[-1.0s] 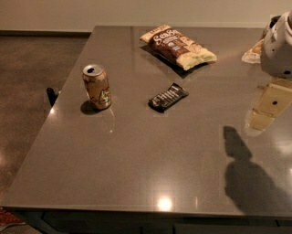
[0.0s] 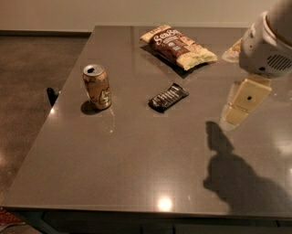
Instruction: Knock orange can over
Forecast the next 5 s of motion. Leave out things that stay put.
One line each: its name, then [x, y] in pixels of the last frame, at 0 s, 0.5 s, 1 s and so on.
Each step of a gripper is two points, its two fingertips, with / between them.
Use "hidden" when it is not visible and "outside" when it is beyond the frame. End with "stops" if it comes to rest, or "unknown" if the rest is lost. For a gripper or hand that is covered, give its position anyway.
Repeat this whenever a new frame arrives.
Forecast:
orange can: [97, 87] [97, 87] [97, 87] [97, 87] [97, 87] [96, 87] [96, 87] [103, 84] [110, 80] [134, 85] [162, 91]
robot gripper: [226, 127]/[225, 57] [191, 122]/[191, 60] [157, 117]/[164, 64] [129, 109]/[142, 61] [110, 104]/[125, 62] [94, 102]/[111, 65] [79, 99]/[96, 69] [89, 93]/[102, 70] [99, 87]/[108, 72] [124, 93]/[131, 77] [154, 101]/[159, 83]

